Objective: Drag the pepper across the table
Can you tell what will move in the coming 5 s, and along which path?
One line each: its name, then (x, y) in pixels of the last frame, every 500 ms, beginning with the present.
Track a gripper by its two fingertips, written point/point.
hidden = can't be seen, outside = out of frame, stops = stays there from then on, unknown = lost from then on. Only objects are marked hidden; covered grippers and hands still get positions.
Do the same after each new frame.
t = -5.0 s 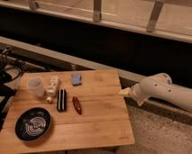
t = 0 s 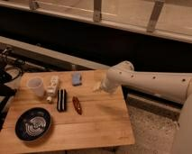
robot's right gripper: (94, 91)/(110, 95) (93, 91)/(108, 94) (81, 93)/(105, 95) (69, 100)/(92, 98) (70, 101)/(94, 98) (64, 102)/(88, 97) (66, 102)/(88, 98) (67, 101)/(90, 98) (71, 102)/(93, 100) (69, 105)/(91, 103) (71, 106)/(88, 104)

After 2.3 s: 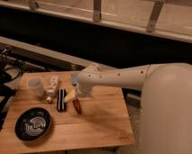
dark red pepper: (77, 105) (77, 105) (77, 105) (77, 105) (77, 106) (78, 106) (79, 106) (80, 106) (82, 107) (83, 107) (85, 107)
robot's right gripper: (68, 101)/(91, 98) (65, 102)/(88, 98) (66, 101)/(88, 97) (70, 101)/(92, 99) (71, 103)/(93, 102) (68, 106)/(90, 104) (74, 106)/(85, 105) (80, 104)/(81, 104) (80, 103)/(81, 103) (81, 102)/(82, 102) (82, 101)/(83, 101)

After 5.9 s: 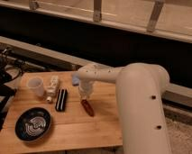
dark red pepper: (88, 108) (91, 102) (96, 98) (105, 98) (104, 98) (107, 98) (110, 99) (103, 97) (105, 97) stops
robot's right gripper: (83, 100)/(84, 100) (83, 97)/(85, 97) (94, 89)/(95, 89) (104, 90)/(106, 90) (104, 89)/(105, 89) (105, 89)/(106, 89) (110, 90)/(111, 90) (107, 88)/(108, 89) (109, 88)/(110, 89) (110, 88)/(111, 89) (108, 87)/(109, 87)

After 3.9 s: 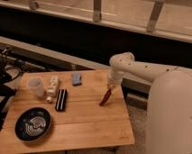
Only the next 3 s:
dark red pepper: (106, 97) (105, 97) (105, 98) (107, 99) (108, 101) stops
robot's right gripper: (110, 89)/(111, 89) (108, 88)/(109, 88) (108, 87)/(109, 88) (110, 87)/(112, 88) (112, 87)/(113, 87) (113, 85)/(114, 86) (113, 85)/(114, 86)

